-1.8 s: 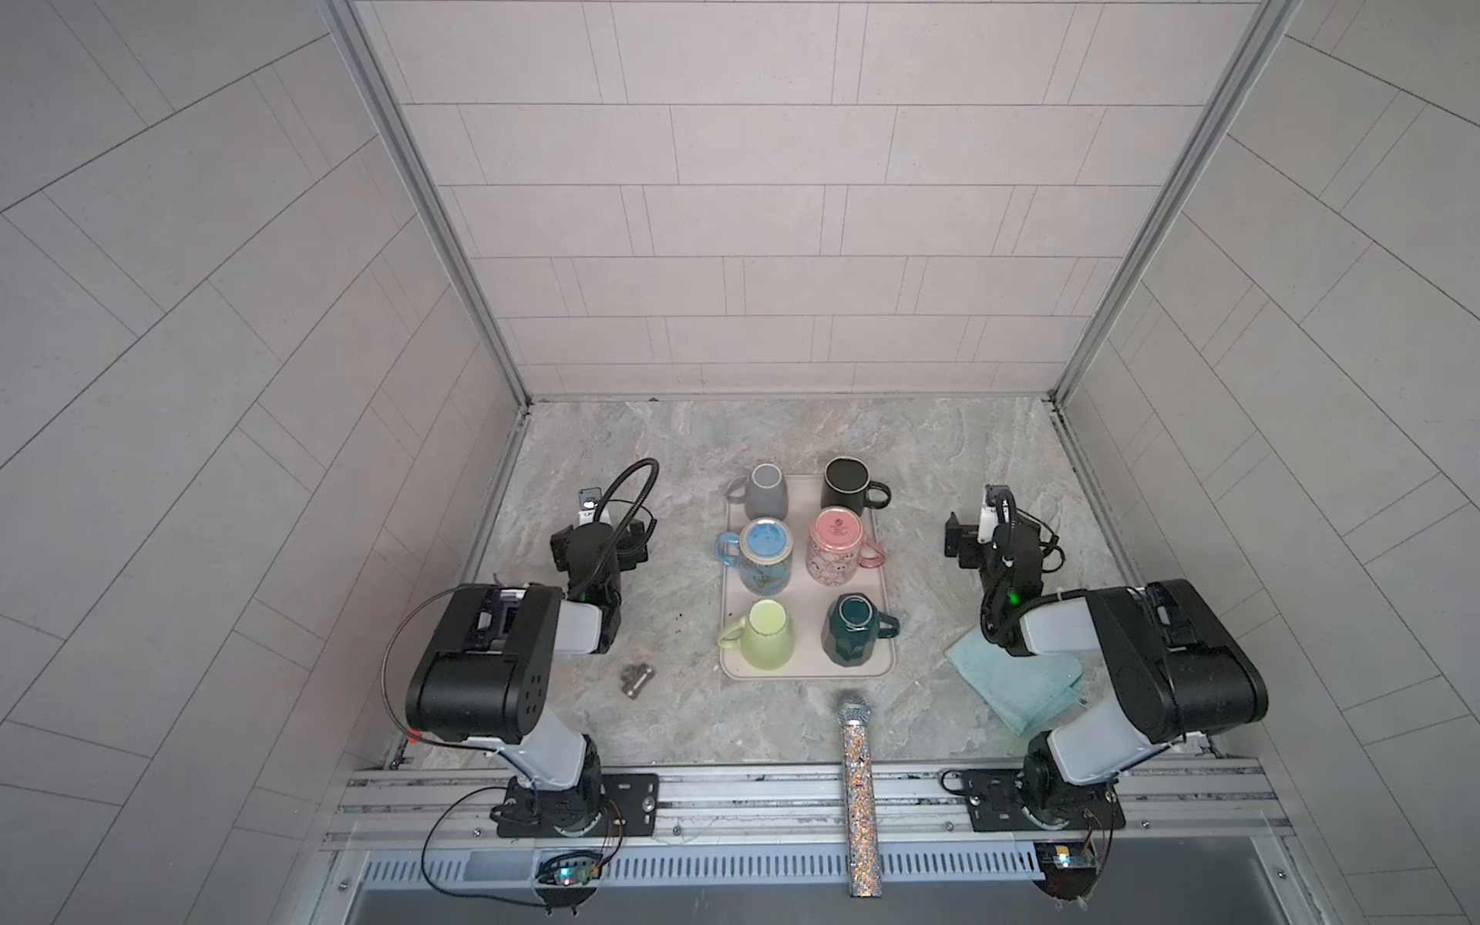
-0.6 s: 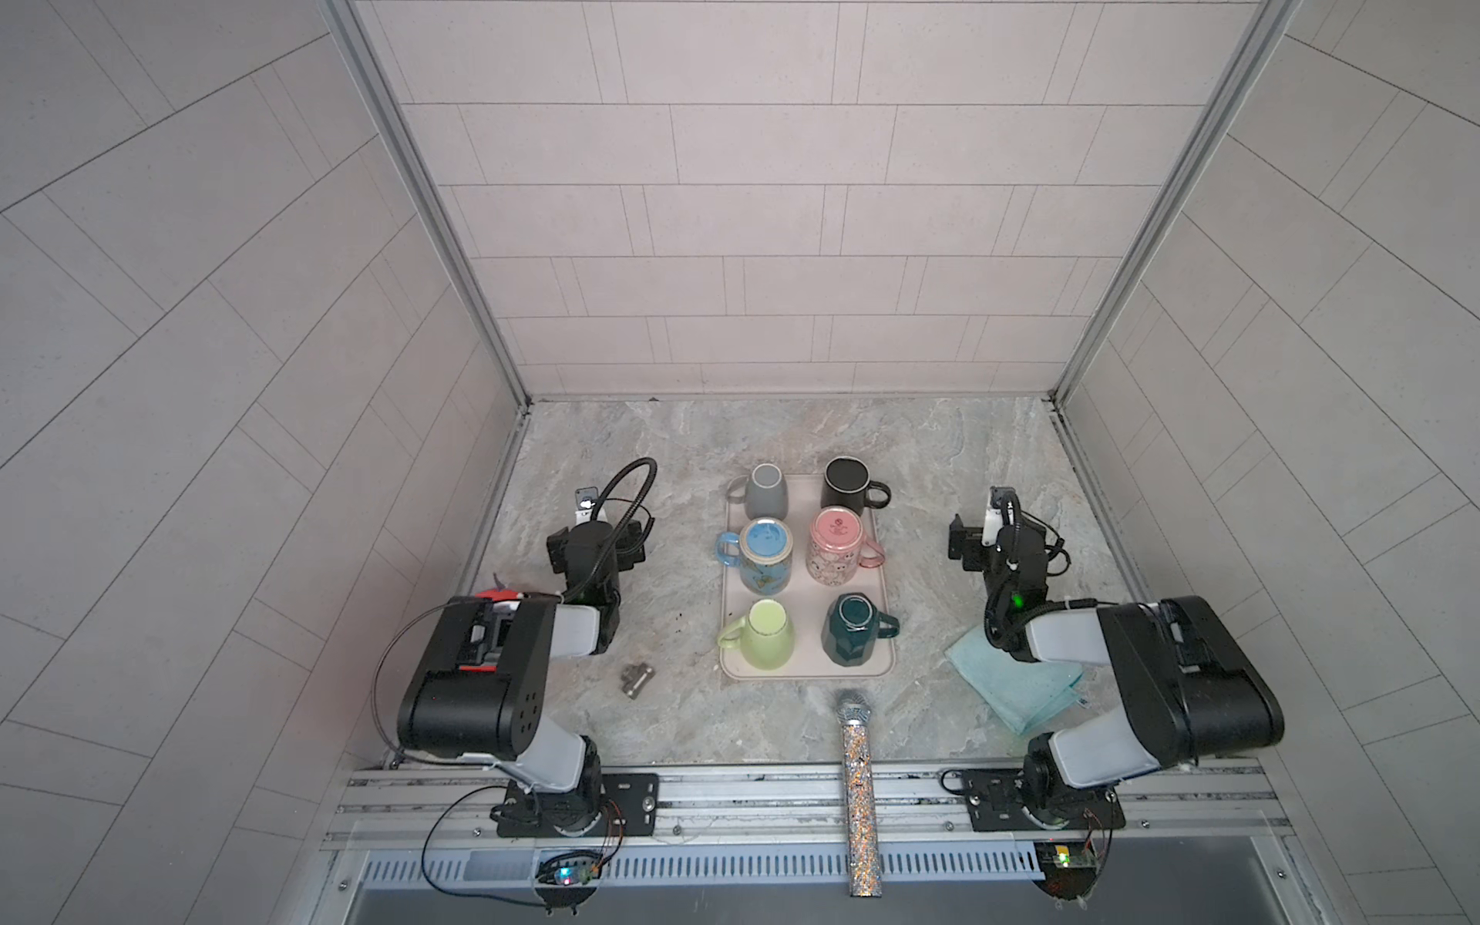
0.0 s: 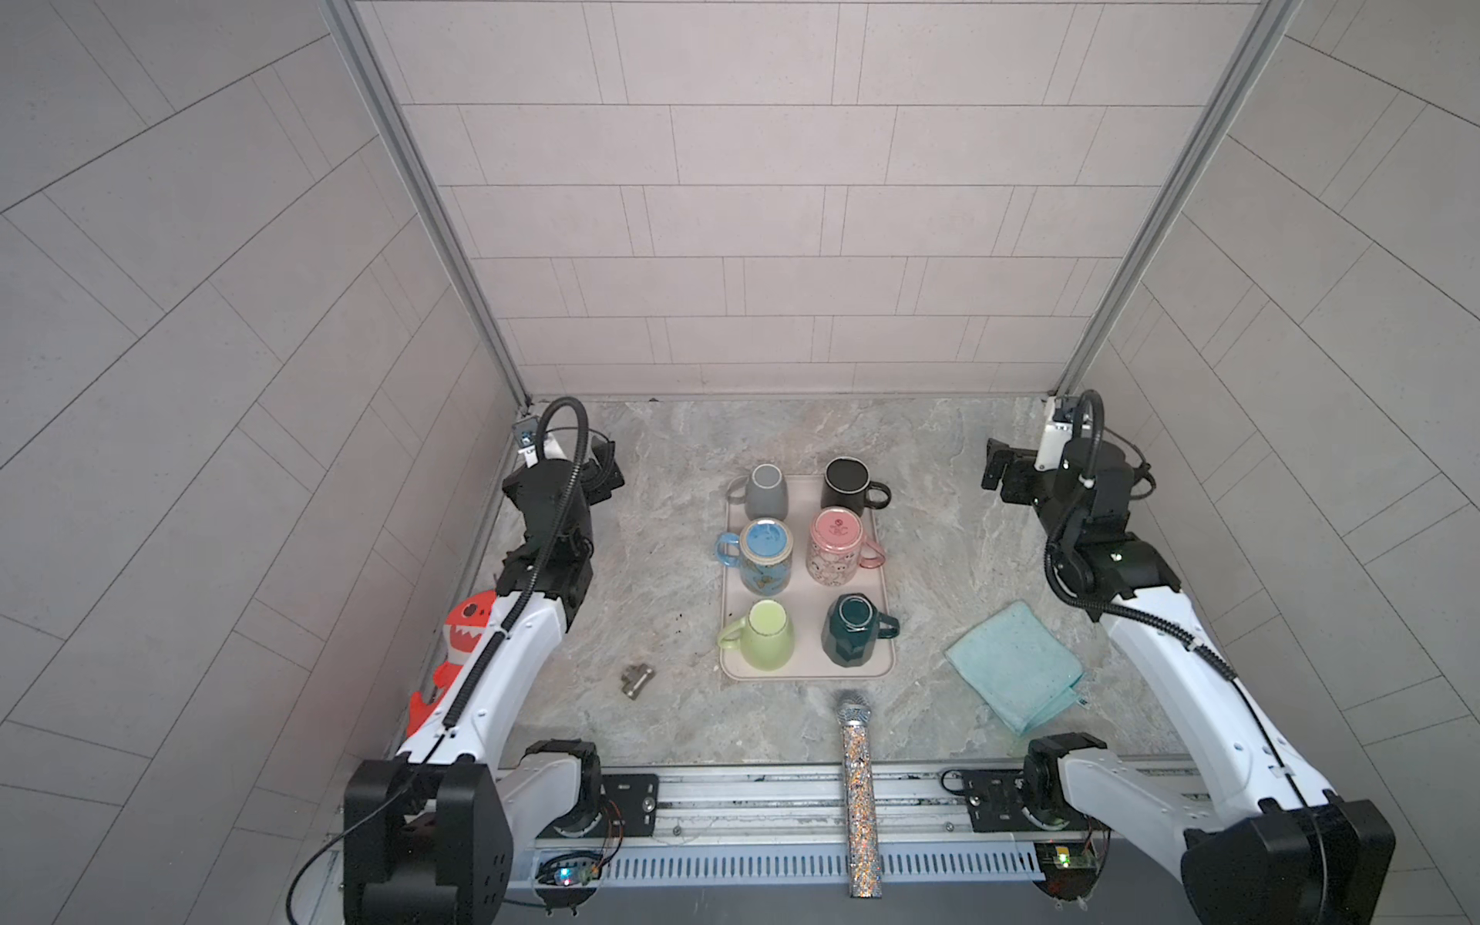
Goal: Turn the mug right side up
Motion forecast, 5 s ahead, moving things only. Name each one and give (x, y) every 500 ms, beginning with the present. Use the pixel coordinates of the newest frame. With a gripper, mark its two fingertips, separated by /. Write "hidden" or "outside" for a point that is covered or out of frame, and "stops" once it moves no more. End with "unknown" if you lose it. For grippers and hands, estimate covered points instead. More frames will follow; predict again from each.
left gripper: (530, 449)/(608, 439) (643, 437)/(659, 476) (650, 442)/(666, 483) (650, 442)/(666, 483) (650, 442)/(666, 483) (648, 444)/(664, 485) (647, 444)/(664, 486) (647, 444)/(664, 486) (647, 436)/(664, 478) (653, 410)/(669, 450) (677, 365)/(694, 400)
right gripper: (990, 442)/(1061, 444) (923, 465)/(953, 425) (900, 499)/(874, 465) (886, 509)/(872, 472) (878, 507)/(868, 474) (871, 503)/(867, 481) (868, 498)/(865, 485) (865, 490)/(861, 480) (857, 468)/(852, 458) (842, 439)/(837, 428) (821, 438)/(821, 426)

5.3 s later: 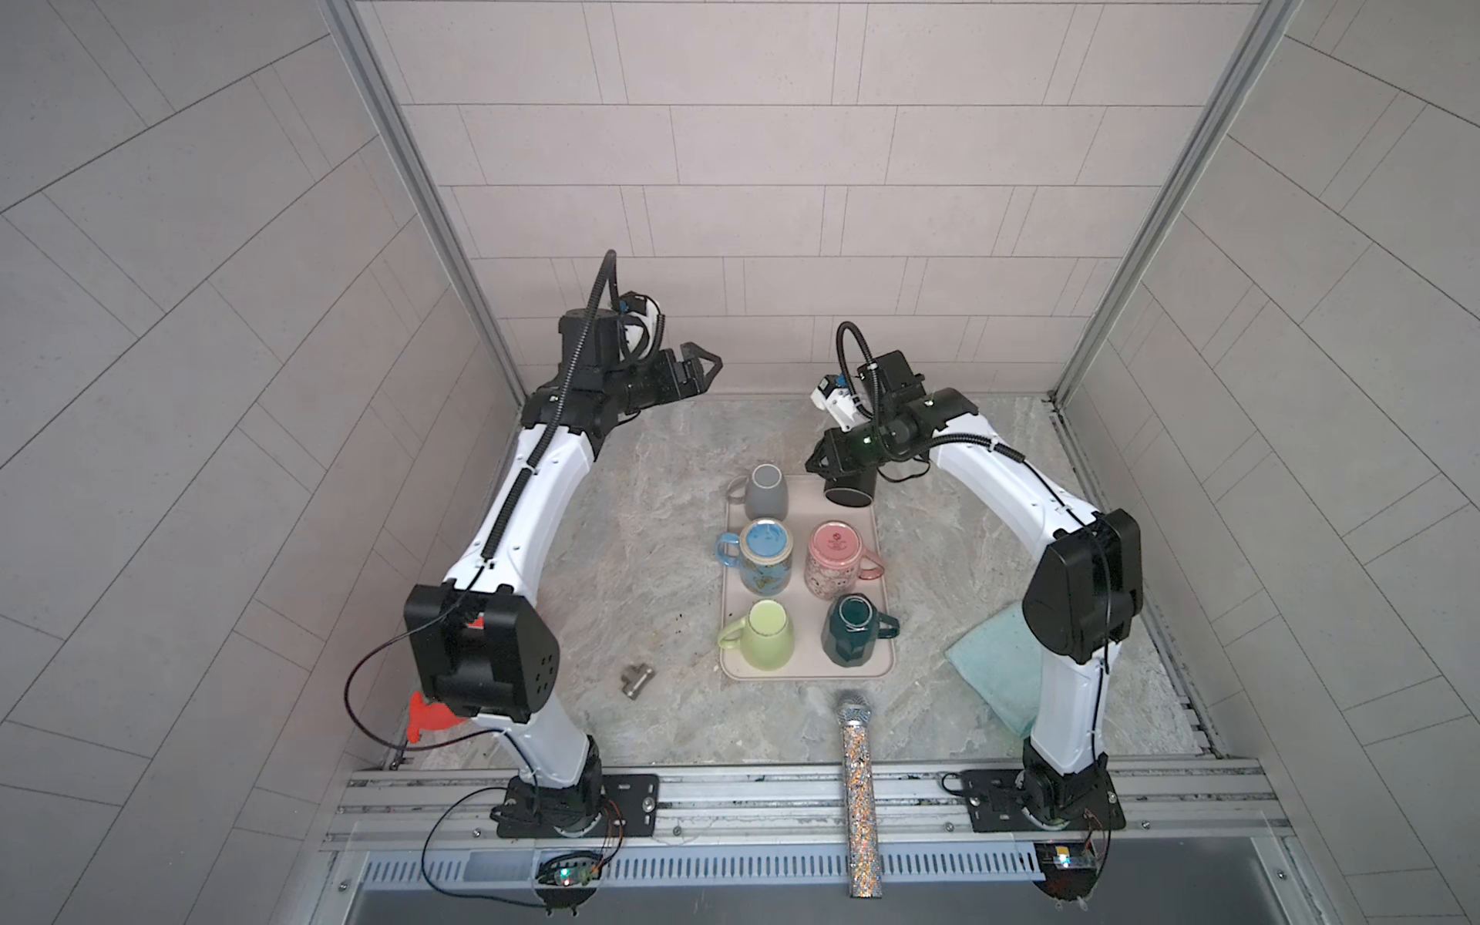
black mug: (849, 474) (839, 445) (815, 428) (801, 422) (794, 422) (789, 423) (784, 421) (776, 416) (771, 414) (758, 414) (734, 413)
left gripper: (701, 345)/(719, 372) (747, 368)/(765, 394) (782, 385)/(795, 416) (789, 397)/(798, 429) (789, 403)/(794, 435) (789, 405)/(791, 435) (784, 407)/(784, 428) (773, 411)/(773, 420) (766, 409)/(766, 419) (753, 409)/(753, 419) (724, 408)/(724, 418)
right gripper: (812, 467)/(816, 456) (806, 448)/(812, 436) (784, 451)/(791, 440) (774, 450)/(781, 438) (769, 447)/(776, 435) (768, 449)/(775, 437) (763, 446)/(770, 435) (758, 442)/(765, 429) (756, 444)/(762, 423) (758, 451)/(757, 414) (774, 456)/(762, 418)

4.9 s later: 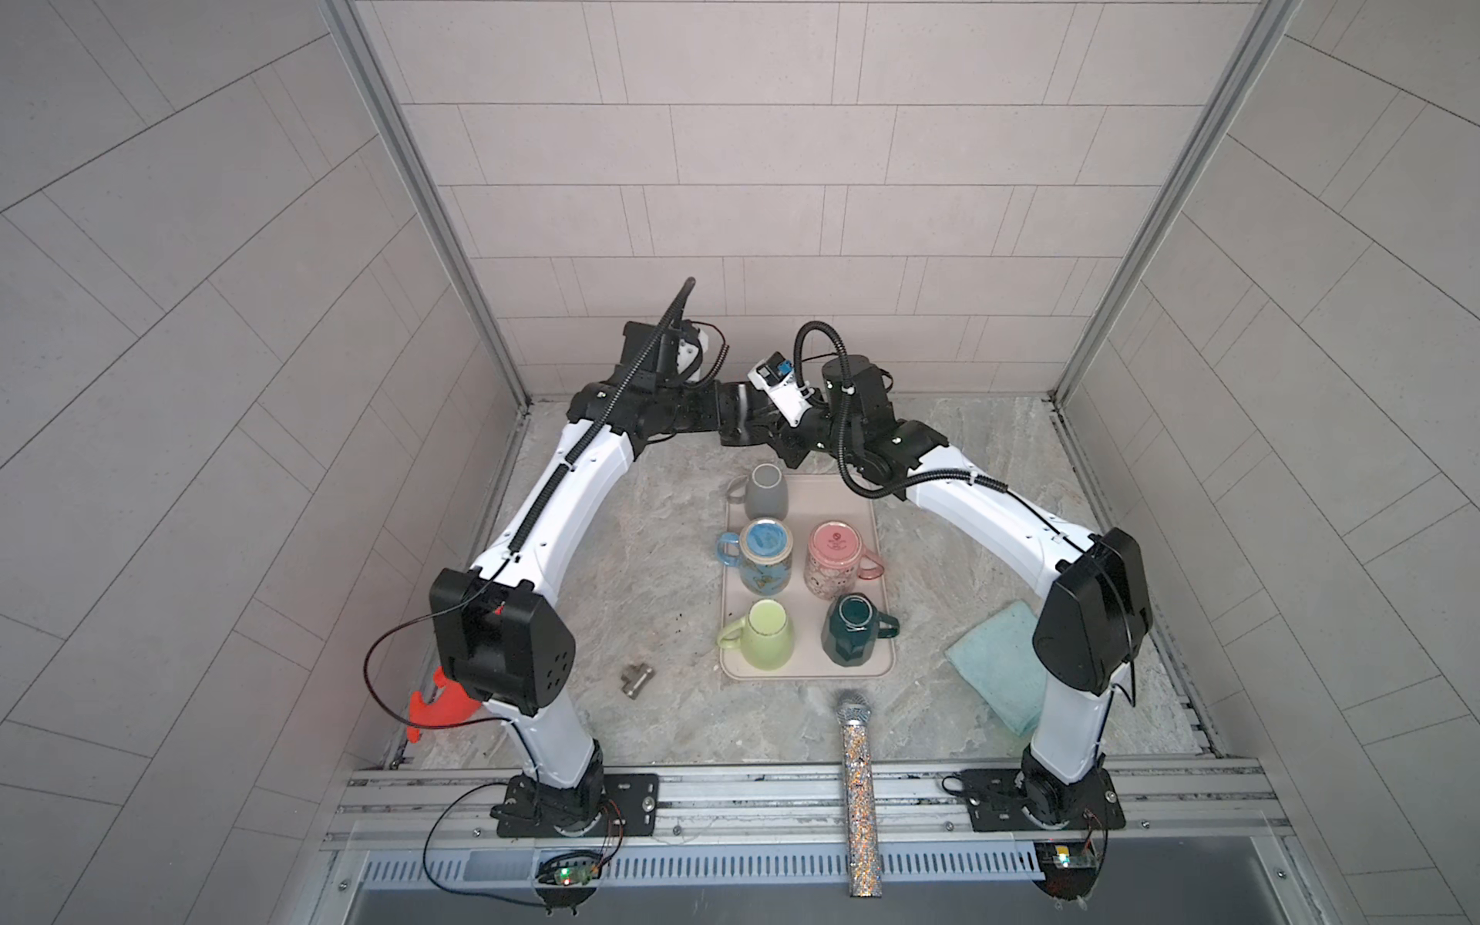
black mug: (740, 414) (708, 409) (676, 418) (666, 432) (648, 432) (641, 433) (643, 437) stops
left gripper: (731, 409)/(731, 419) (698, 405)/(698, 414) (662, 413)/(667, 420) (653, 432)/(661, 436) (639, 438)/(649, 440) (634, 443)/(646, 442) (636, 449)/(652, 446) (628, 456)/(669, 448) (619, 460)/(677, 453) (615, 430)/(665, 451) (709, 433)/(684, 460)
right gripper: (768, 453)/(758, 414) (798, 465)/(777, 432) (820, 466)/(800, 434) (828, 473)/(808, 440) (830, 476)/(809, 442) (830, 476)/(809, 442) (830, 476)/(809, 442) (830, 478)/(811, 444) (833, 481)/(814, 446) (838, 483)/(819, 449) (849, 485)/(826, 460)

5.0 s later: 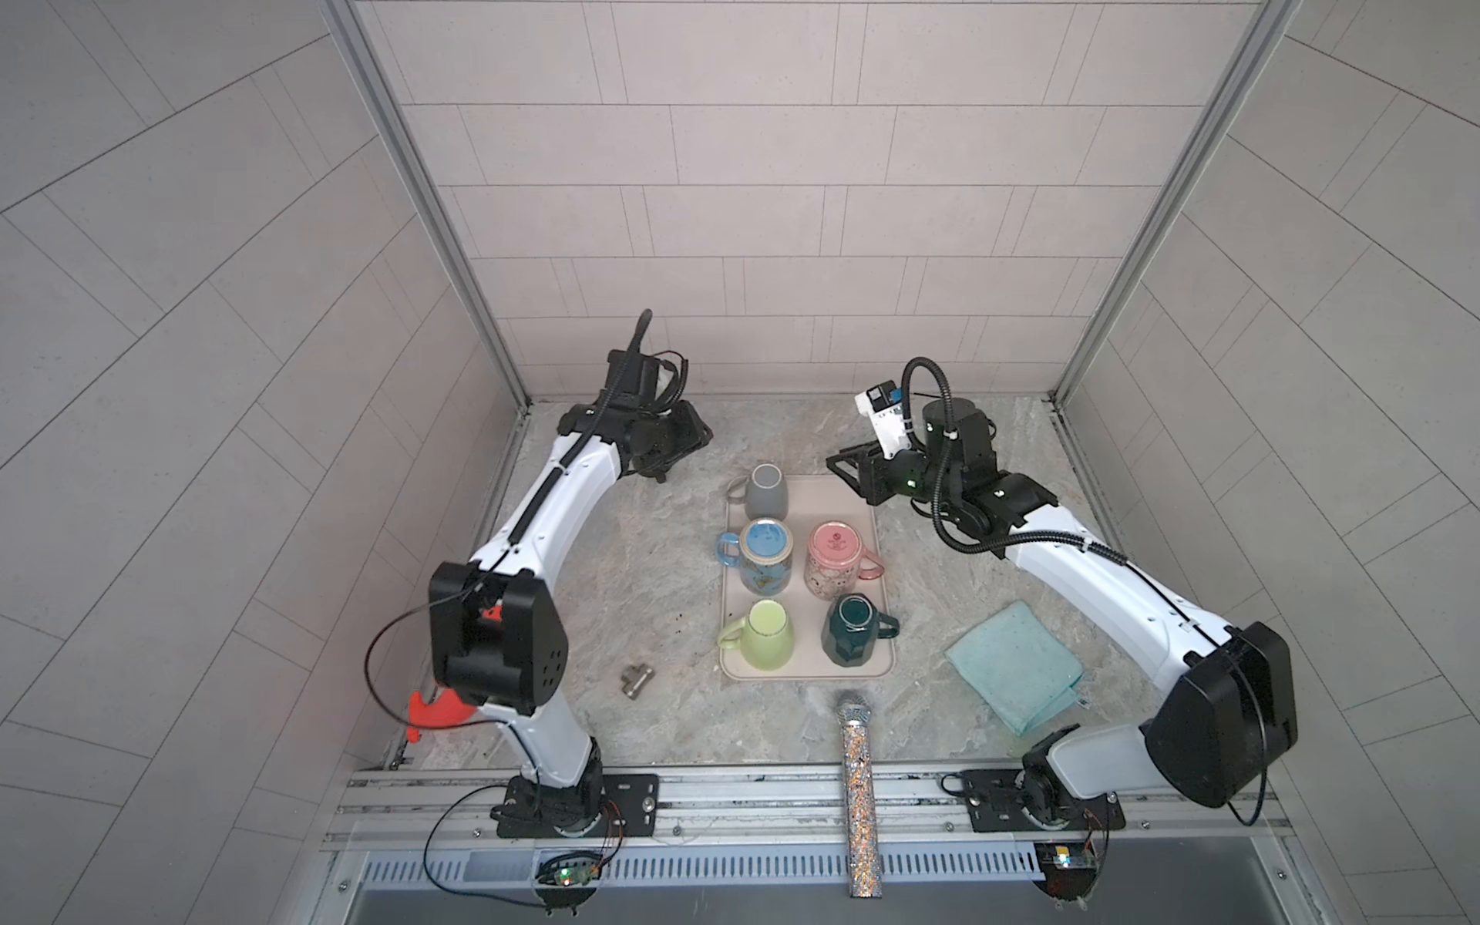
left gripper: (708, 430)/(682, 458) (731, 469)/(708, 493) (740, 461)/(719, 495) (744, 467)/(726, 499) (747, 469)/(730, 502) (751, 473)/(738, 502) (750, 475)/(741, 499) (751, 478)/(744, 492) (754, 472)/(747, 484) (754, 464)/(747, 476) (754, 456)/(747, 468)

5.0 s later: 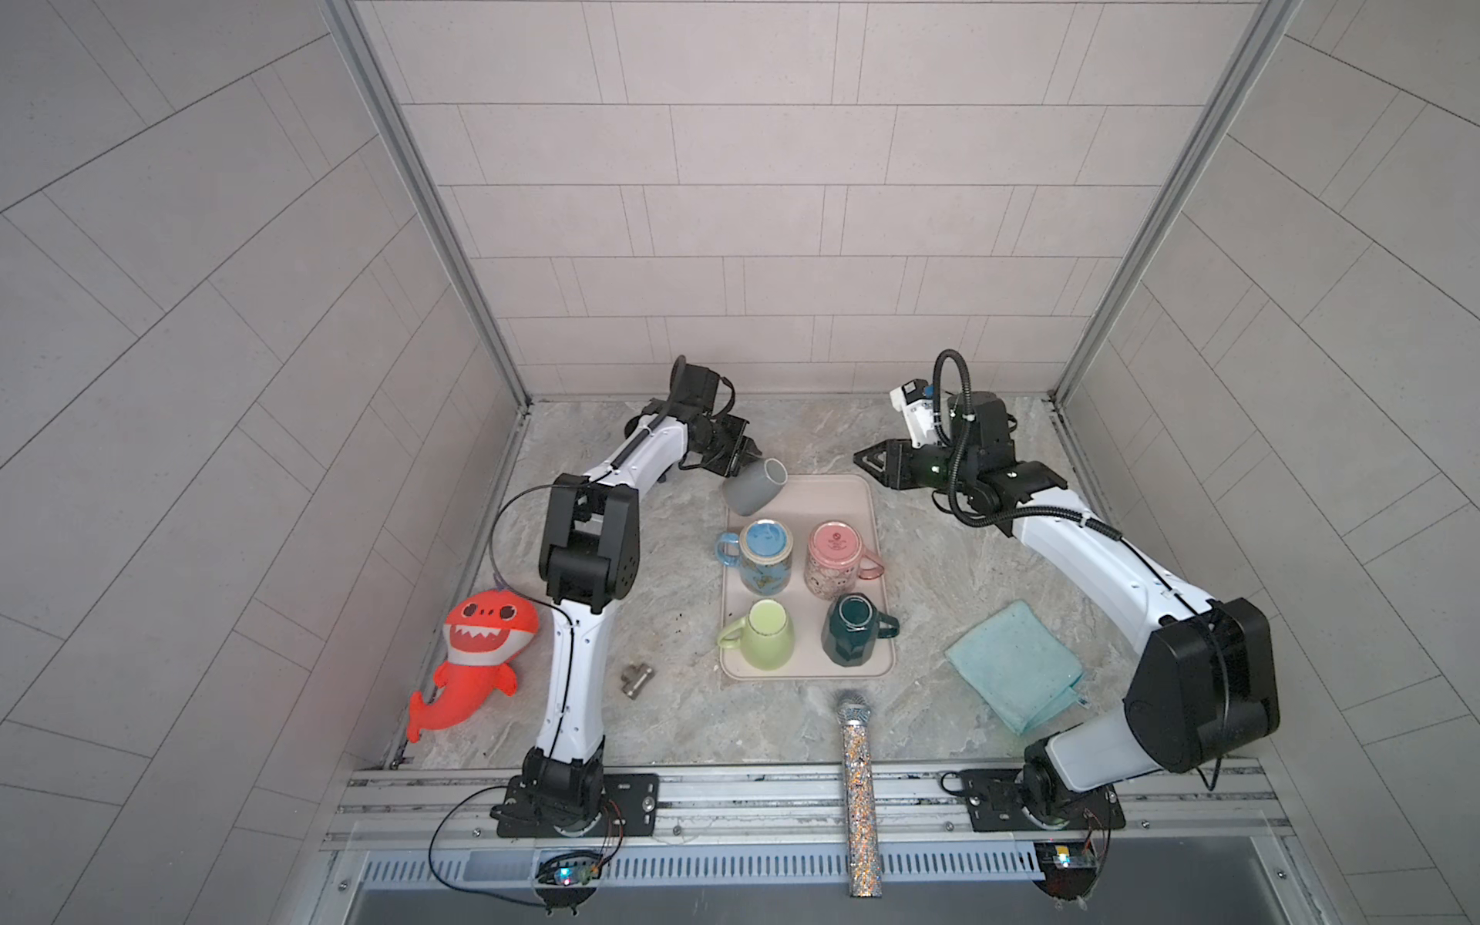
gray mug: (754, 486) (754, 462) (770, 442) (775, 425) (795, 421) (798, 420) (798, 418) (796, 417) (793, 414) (805, 422) (825, 433)
left gripper: (754, 456)/(747, 467) (768, 432)/(761, 444) (800, 412)/(793, 421) (800, 425)/(807, 435) (812, 430)/(819, 439) (812, 430)/(819, 439) (811, 430)/(819, 439) (810, 428)/(819, 439) (800, 419)/(823, 449) (789, 411)/(827, 451) (778, 405)/(828, 455)
right gripper: (865, 472)/(853, 456) (865, 472)/(853, 456) (863, 451)/(851, 430) (853, 432)/(842, 409) (826, 425)/(821, 400) (810, 428)/(808, 403) (804, 429)/(804, 408) (803, 424)/(803, 411) (802, 421)/(802, 412) (814, 428)/(814, 418) (833, 434)/(833, 425)

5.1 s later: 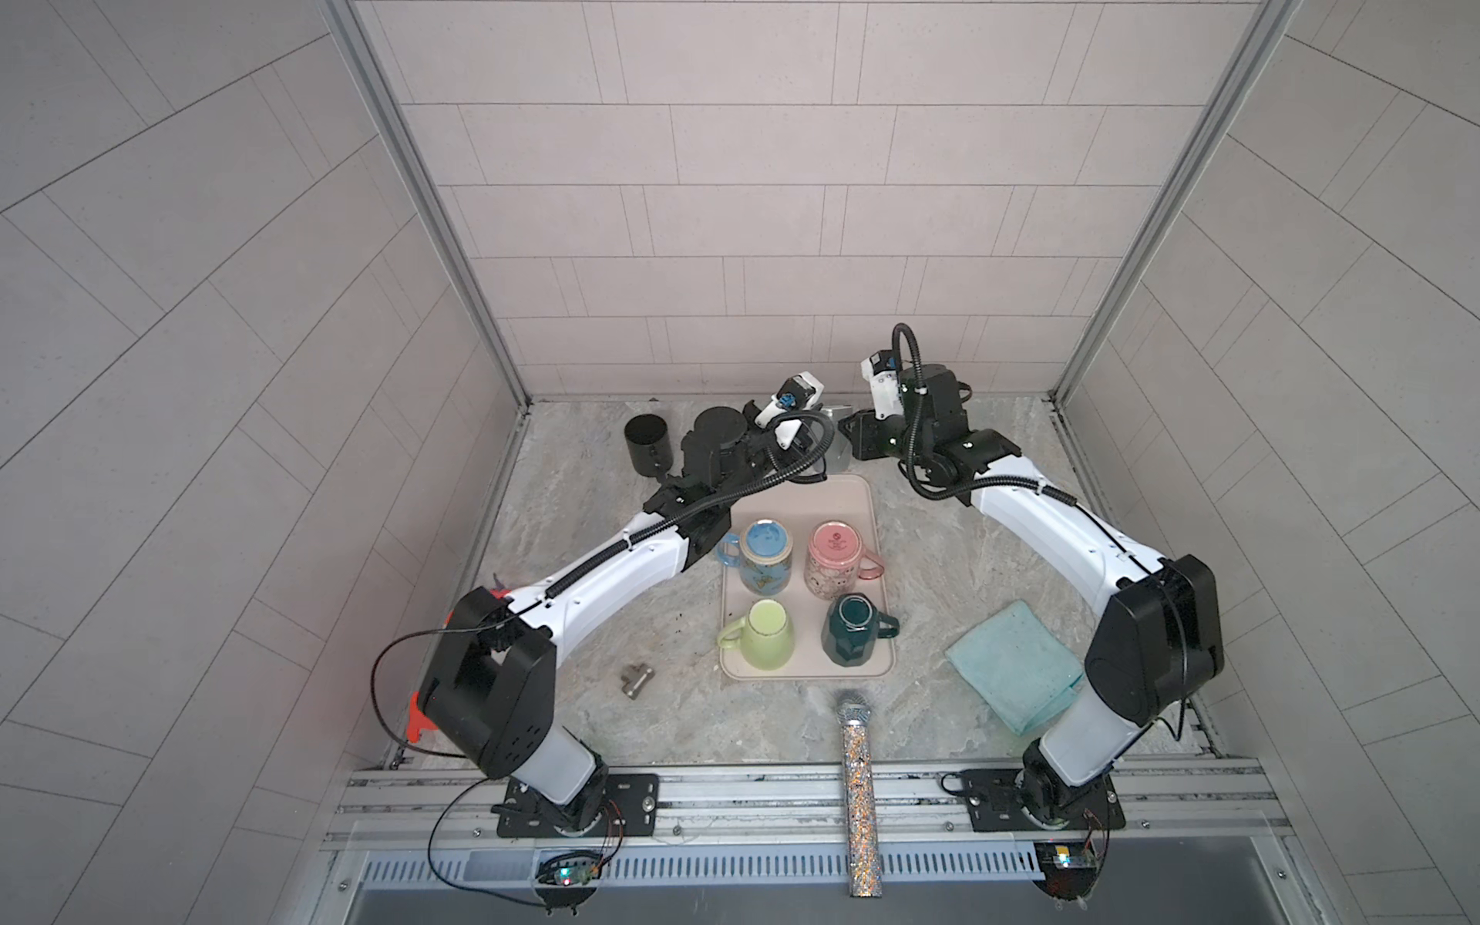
gray mug: (832, 437) (893, 427) (936, 418) (964, 432) (969, 446) (969, 446) (966, 446) (961, 446) (954, 447) stops
left gripper: (775, 405)/(826, 456) (761, 406)/(818, 456) (754, 409)/(811, 456) (752, 409)/(809, 456) (749, 409)/(809, 456) (749, 409)/(809, 456) (746, 412)/(807, 458) (744, 414)/(807, 461) stops
right gripper: (839, 435)/(839, 425) (897, 429)/(900, 421) (934, 430)/(942, 424) (953, 444)/(962, 444) (955, 456)/(964, 458) (955, 456)/(964, 458) (947, 452)/(968, 462) (932, 448)/(973, 468) (922, 446)/(970, 473) stops

